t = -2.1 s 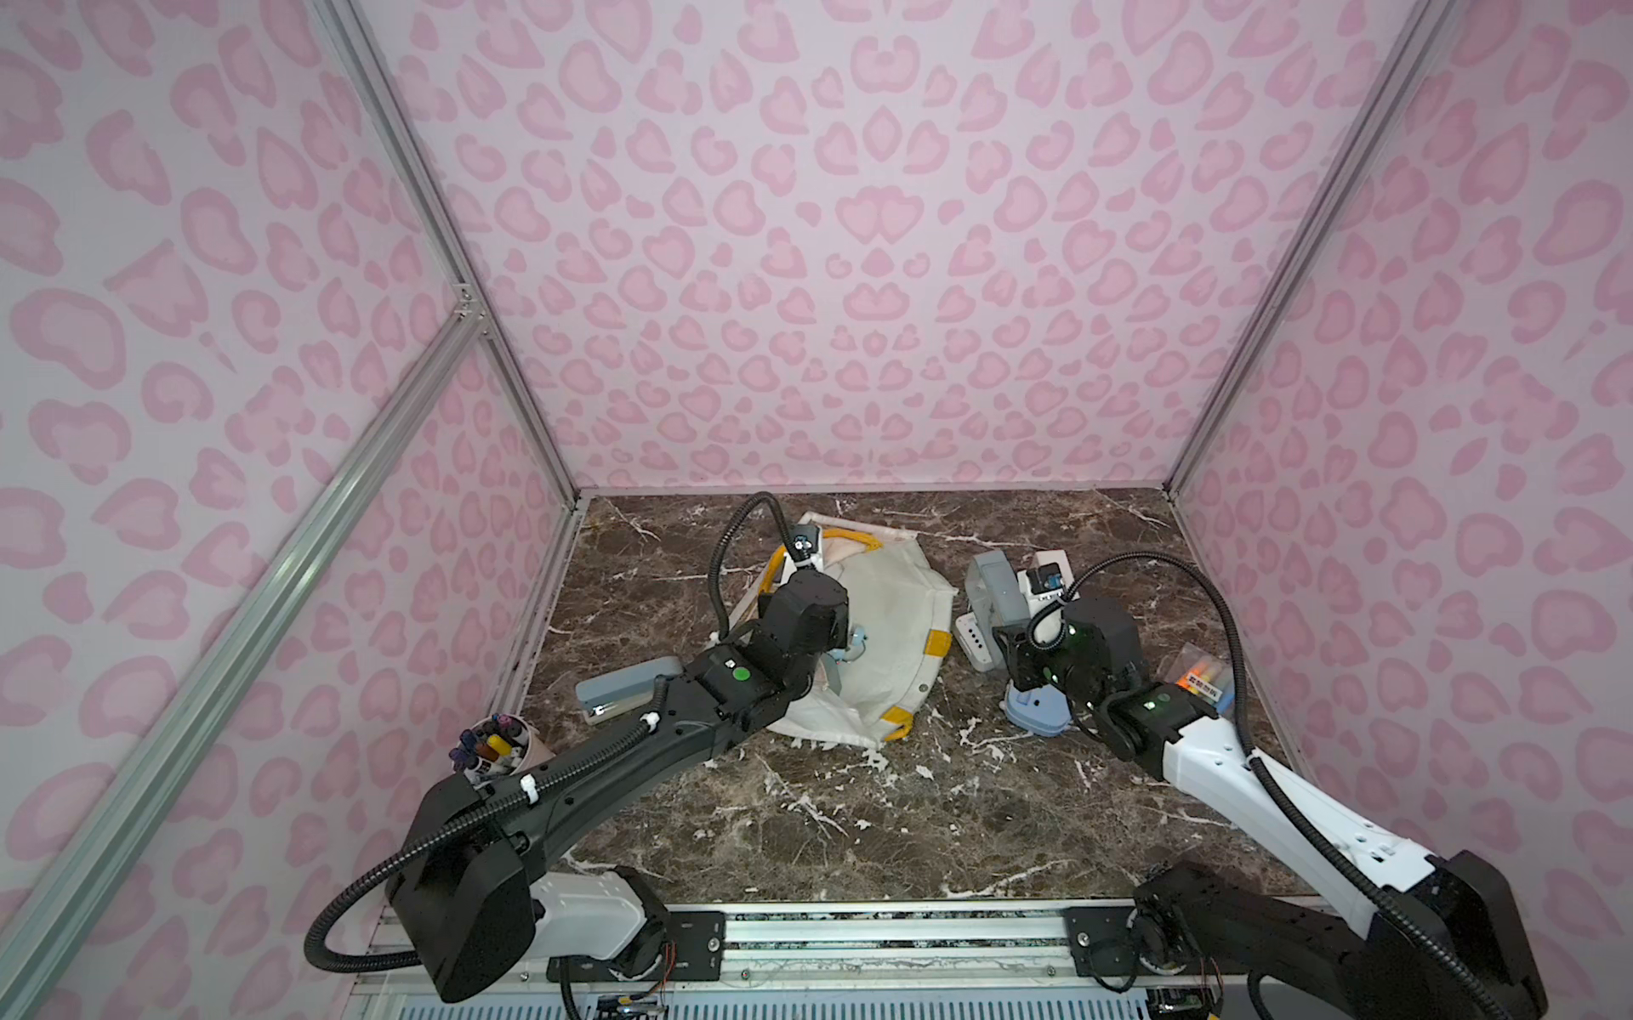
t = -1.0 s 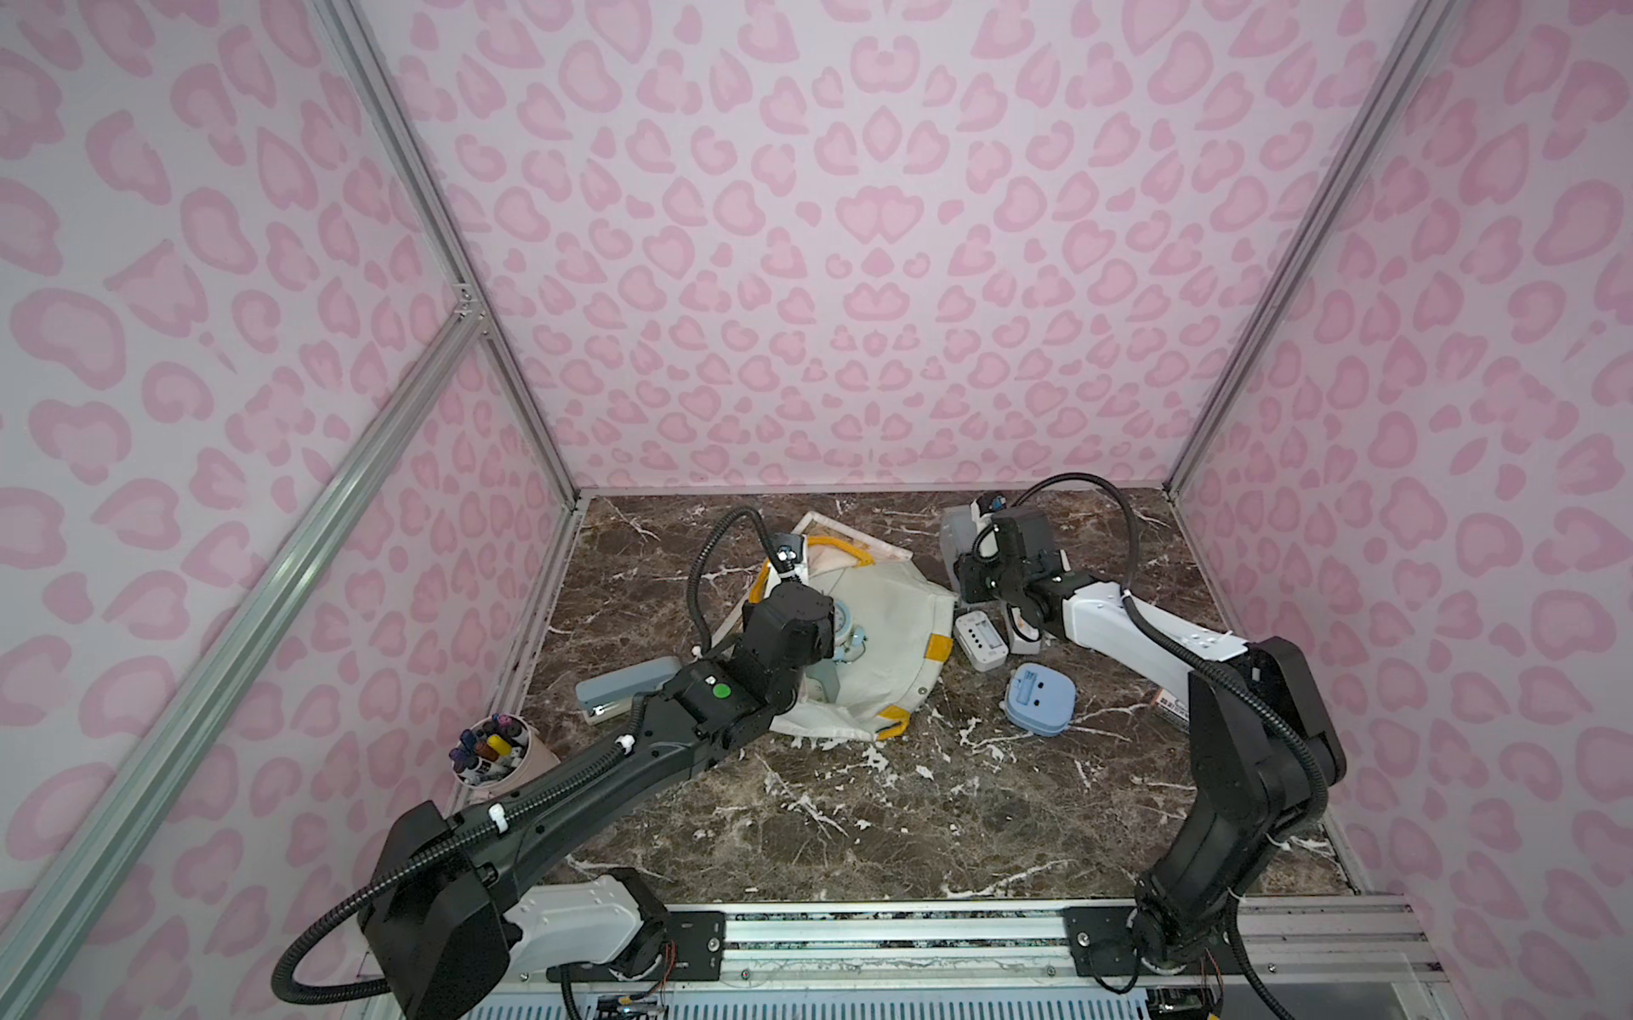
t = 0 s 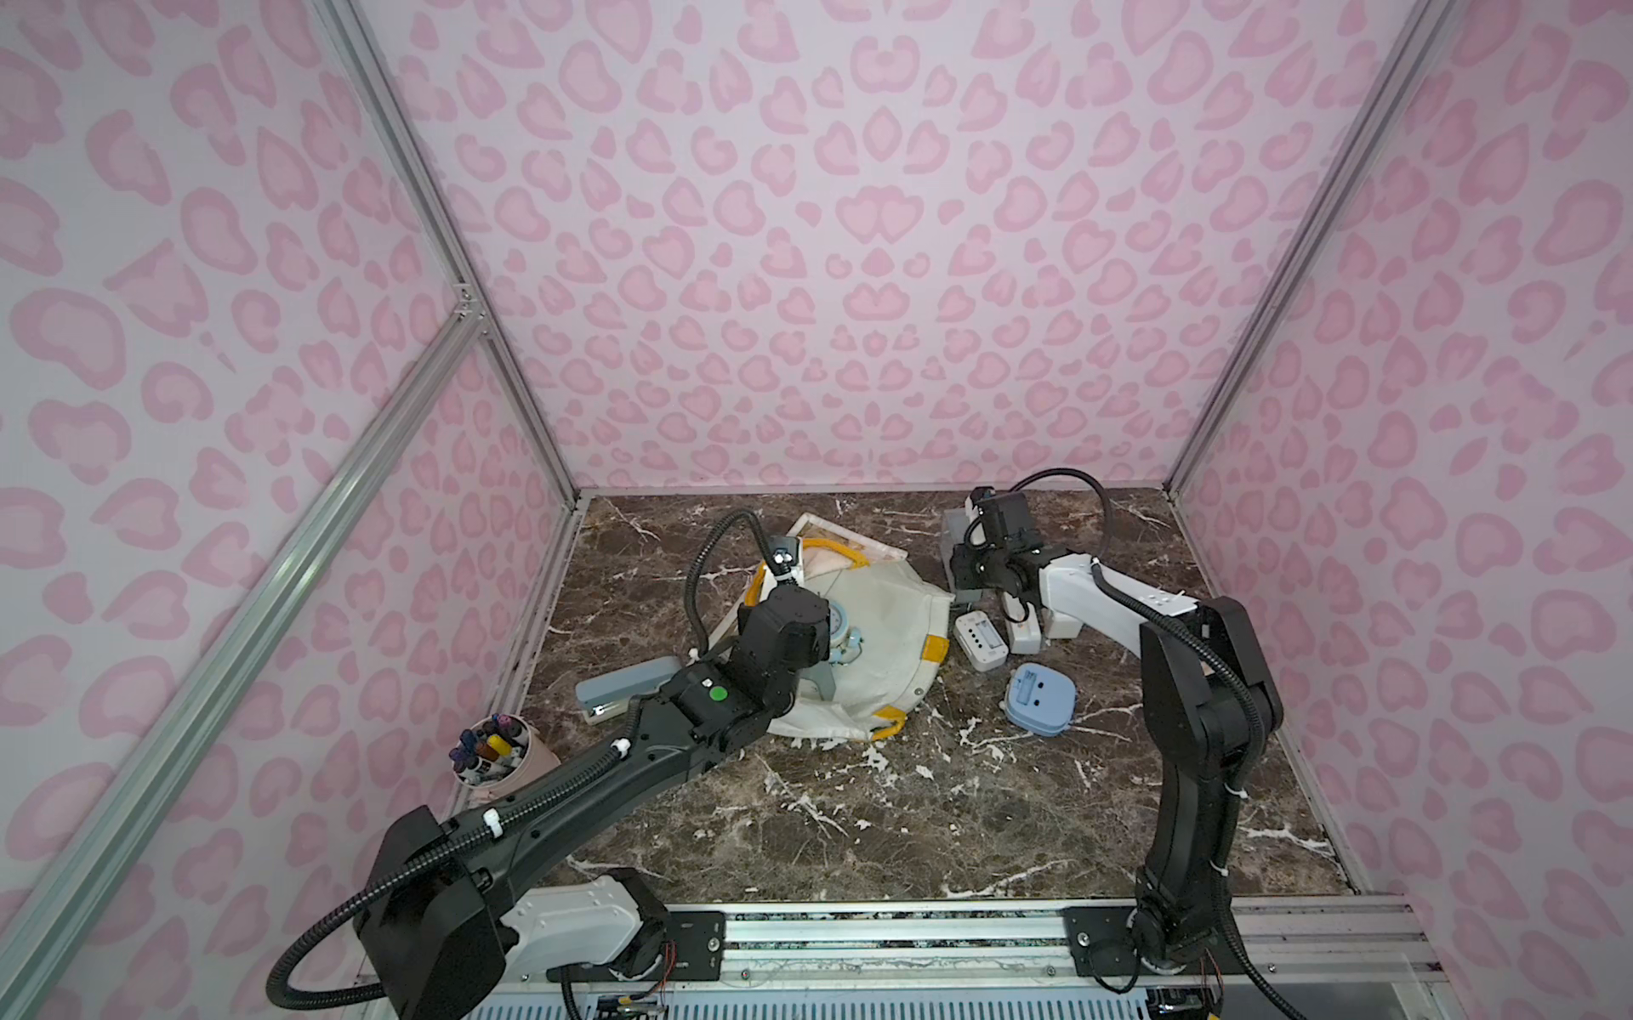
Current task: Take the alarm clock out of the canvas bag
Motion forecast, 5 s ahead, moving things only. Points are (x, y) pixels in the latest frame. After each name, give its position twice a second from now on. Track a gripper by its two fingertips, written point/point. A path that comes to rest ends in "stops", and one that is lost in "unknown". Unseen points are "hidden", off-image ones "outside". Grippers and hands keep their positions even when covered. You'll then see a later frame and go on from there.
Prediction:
robot's right gripper: (953, 564)/(976, 563) (952, 576)/(981, 575) (951, 575)/(990, 575) (958, 573)/(1002, 574) (965, 587)/(1010, 595) (897, 649)/(934, 645) (831, 685)/(863, 673) (769, 704)/(800, 689) (786, 695)/(821, 685) (805, 668)/(836, 666) (781, 674)/(815, 665)

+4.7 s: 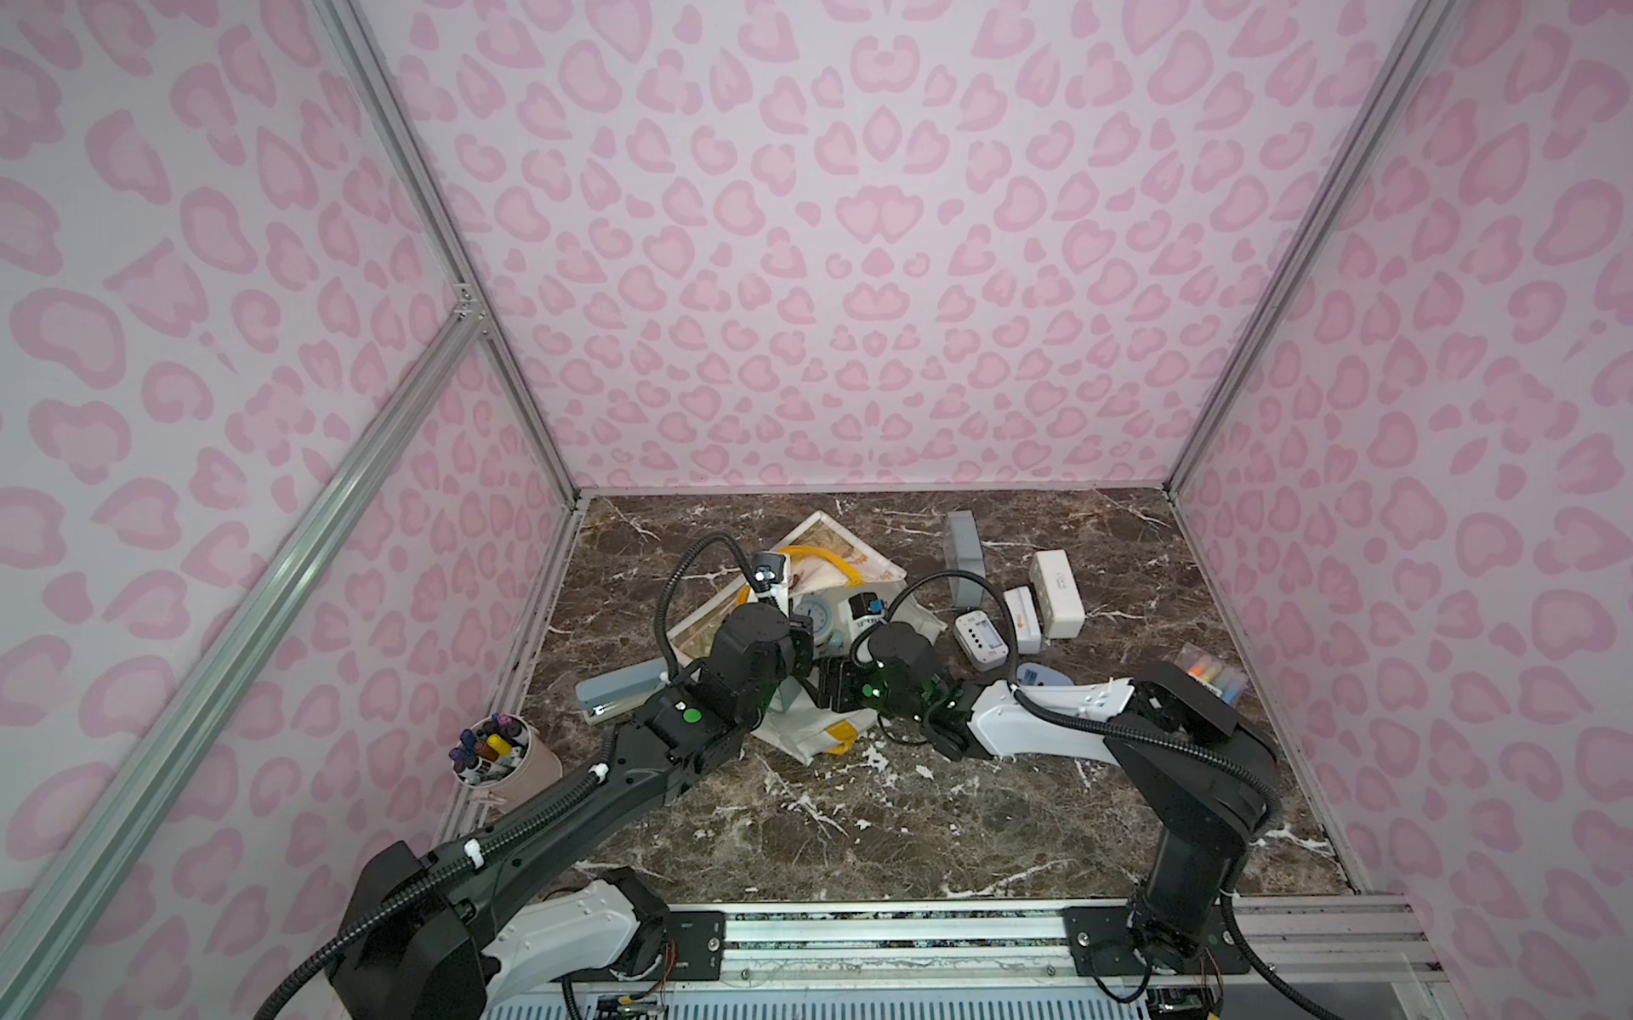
grey-green square alarm clock: hidden hidden hidden hidden hidden hidden hidden (793, 696) (801, 687) (810, 677) (825, 669)
robot's right gripper: (796, 671)/(828, 667) (772, 674)/(805, 662) (770, 685)/(804, 666) (758, 687)/(791, 662) (746, 693)/(774, 668) (749, 689)/(768, 672) (763, 694)/(779, 679) (785, 697)/(801, 681) (802, 690)/(818, 674) (816, 675)/(832, 660) (828, 670)/(844, 655)

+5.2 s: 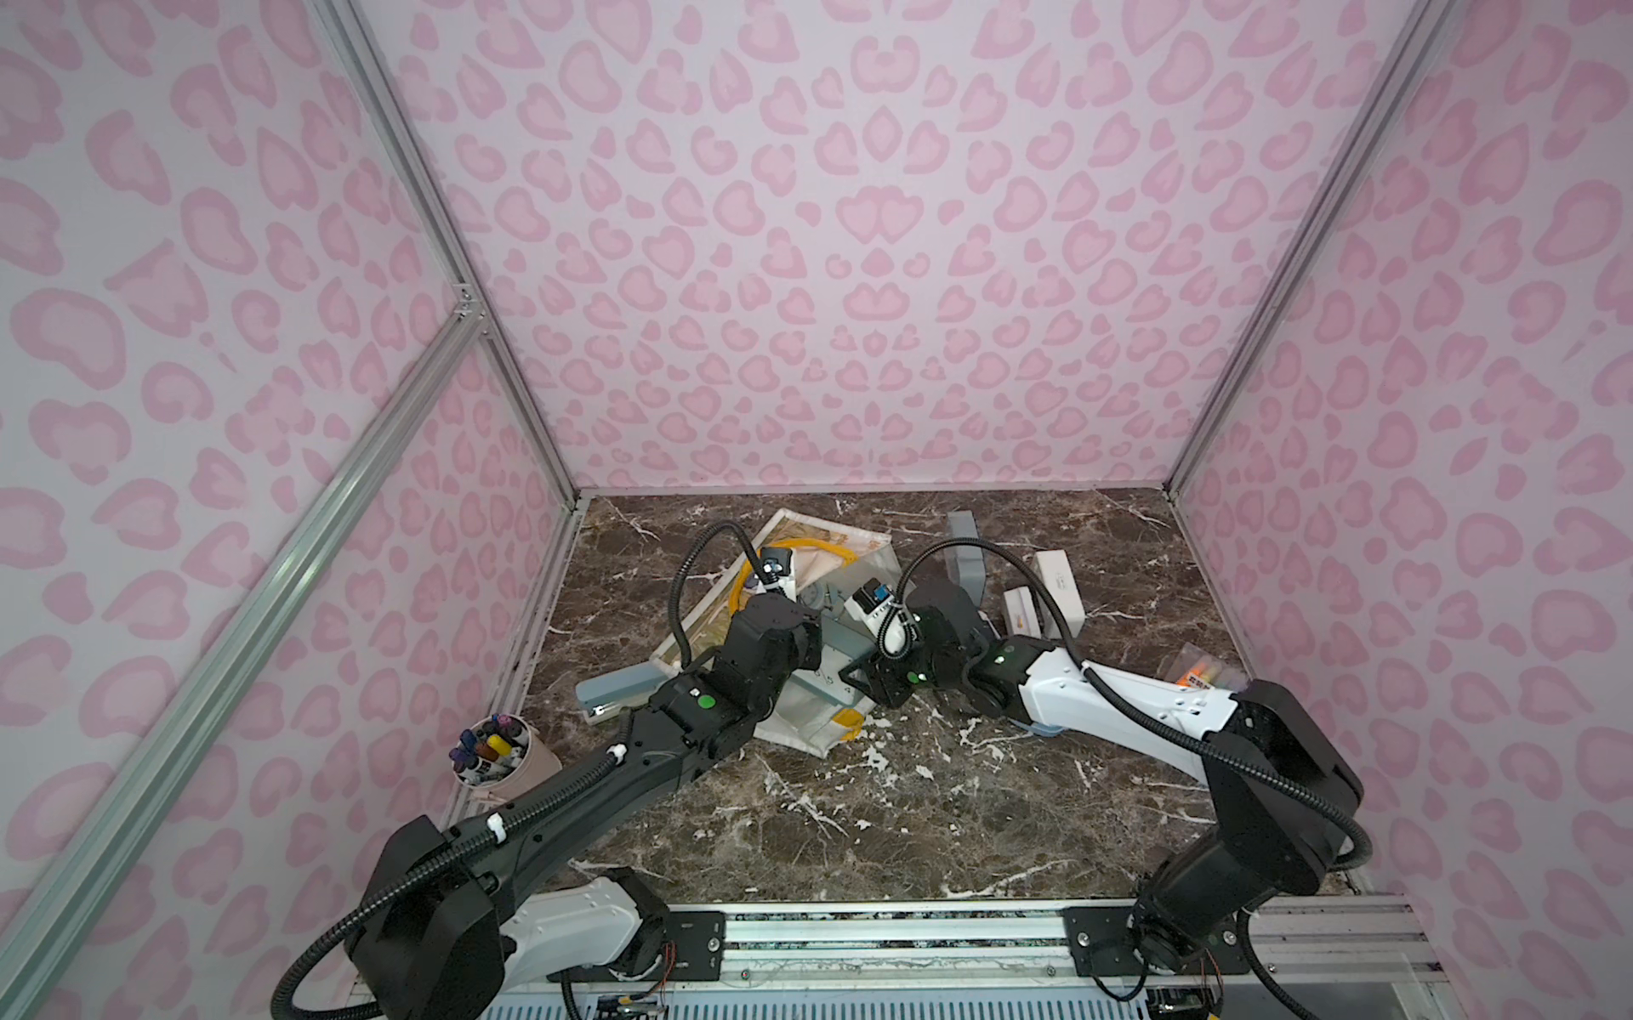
grey-green square alarm clock: (832, 666) (867, 658) (921, 658) (964, 662) (970, 666) (960, 650) (949, 625) (939, 599) (938, 591) stops
robot's right gripper: (840, 675)/(857, 659) (888, 683)/(907, 668) (936, 687)/(957, 674) (979, 694)/(1003, 684) (980, 699)/(1004, 691) (968, 679)/(993, 673) (947, 650)/(971, 646) (936, 625)/(961, 623) (931, 605)/(955, 603) (925, 615)/(961, 611) (930, 612)/(973, 608)

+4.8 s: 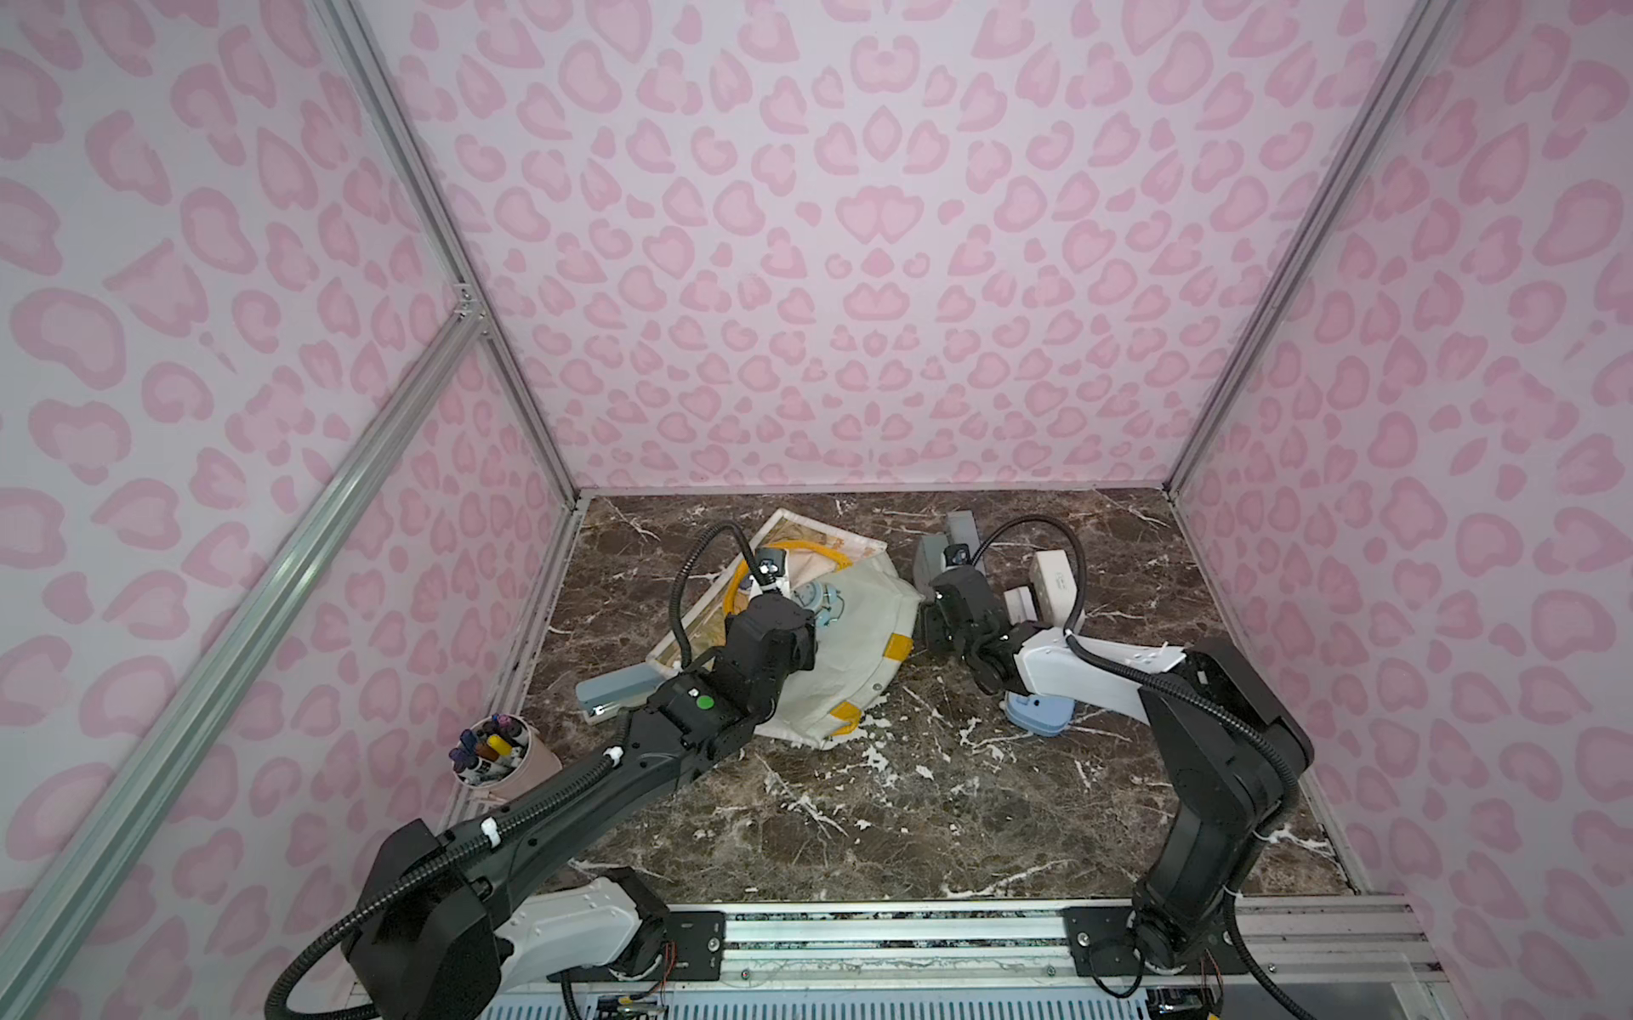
robot's left gripper: (784, 600)/(787, 600) (785, 600)/(787, 600) (786, 597)/(789, 597) (786, 596)/(788, 596) (788, 593)/(790, 593) (789, 592)/(792, 592) (796, 596)/(799, 596) (801, 596)/(803, 597) stops
robot's right gripper: (926, 612)/(966, 608) (936, 614)/(980, 608) (923, 641)/(966, 624) (877, 669)/(911, 636) (835, 667)/(863, 630) (815, 654)/(839, 617) (799, 647)/(818, 606) (792, 661)/(806, 623) (796, 683)/(804, 658) (804, 674)/(826, 639) (798, 657)/(827, 618)

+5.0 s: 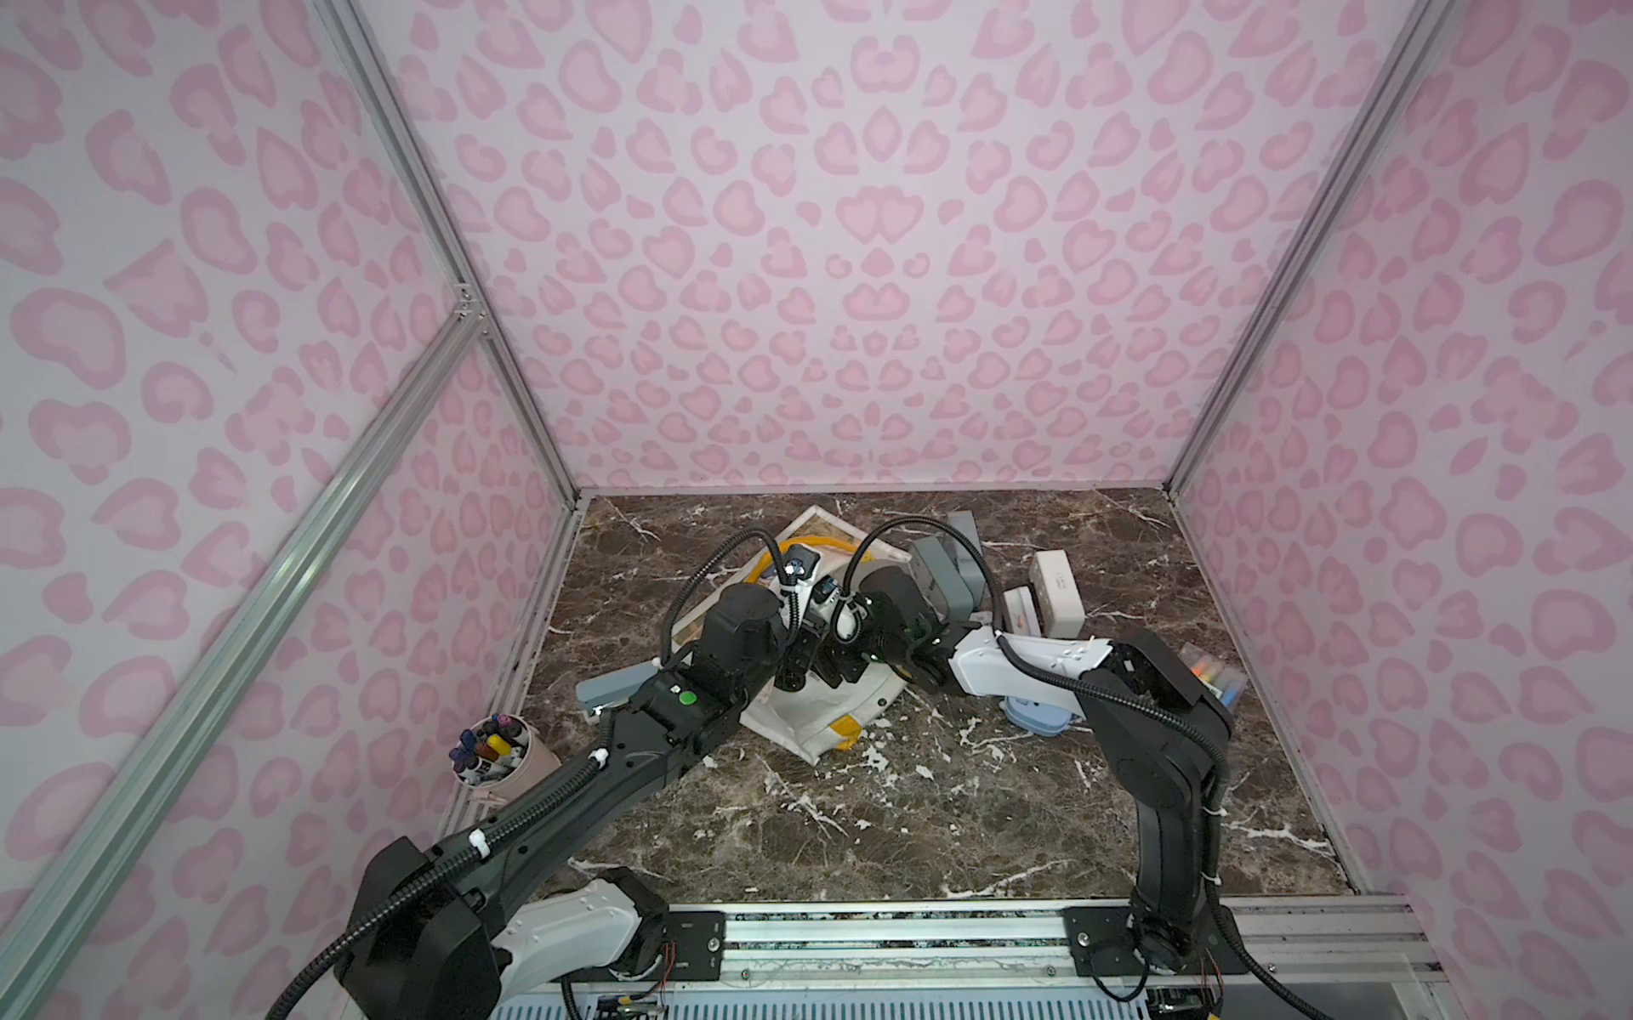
round black and white alarm clock: (793, 666) (799, 666) (801, 666) (805, 666) (807, 667) (809, 668) (809, 670) (811, 670) (822, 669) (849, 671) (892, 673)
robot's right gripper: (796, 658)/(825, 619) (785, 672)/(810, 634) (778, 673)/(801, 633) (770, 676)/(792, 636) (772, 675)/(788, 644) (782, 677)/(796, 652) (793, 676)/(807, 652) (805, 678)/(820, 655) (818, 675)/(836, 652) (844, 682)/(863, 658) (888, 683)/(910, 661)

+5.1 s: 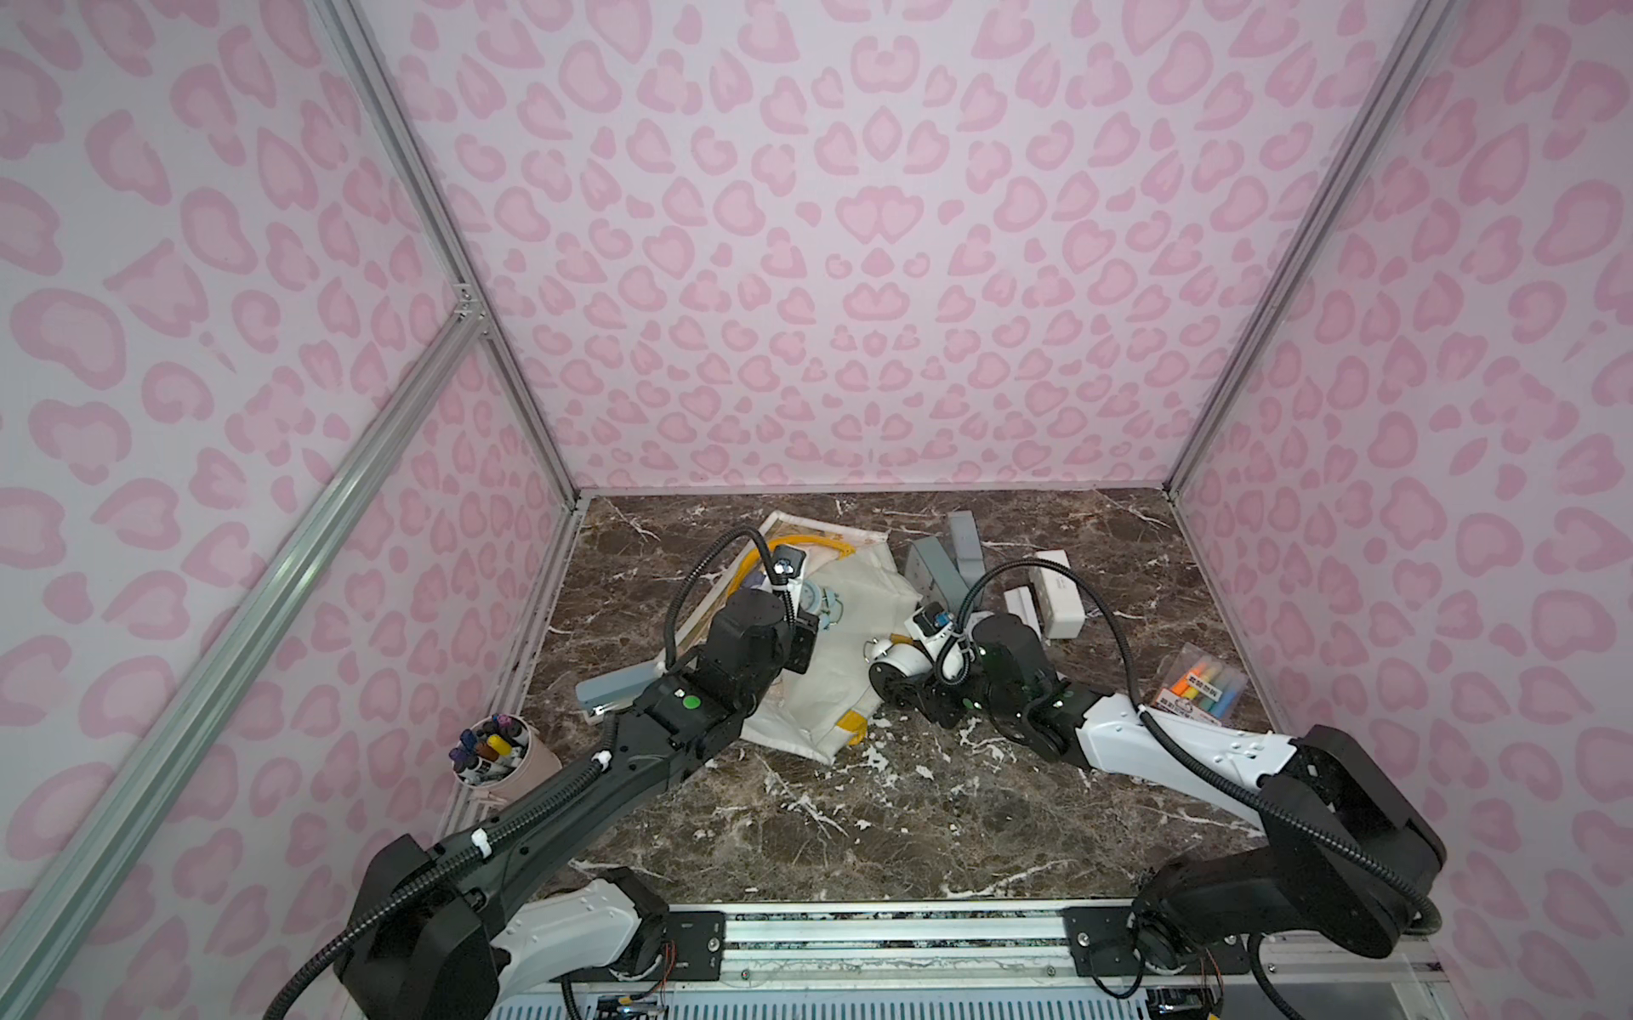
round black and white alarm clock: (898, 673) (944, 676) (957, 678) stops
robot's right gripper: (895, 683)/(917, 662) (937, 685)/(961, 669) (949, 685)/(975, 671) (951, 679)/(978, 666) (950, 676)/(983, 660) (949, 675)/(986, 656) (951, 659)/(990, 642) (917, 657)/(953, 649) (874, 645)/(904, 646) (845, 632)/(866, 643) (837, 624)/(853, 639)

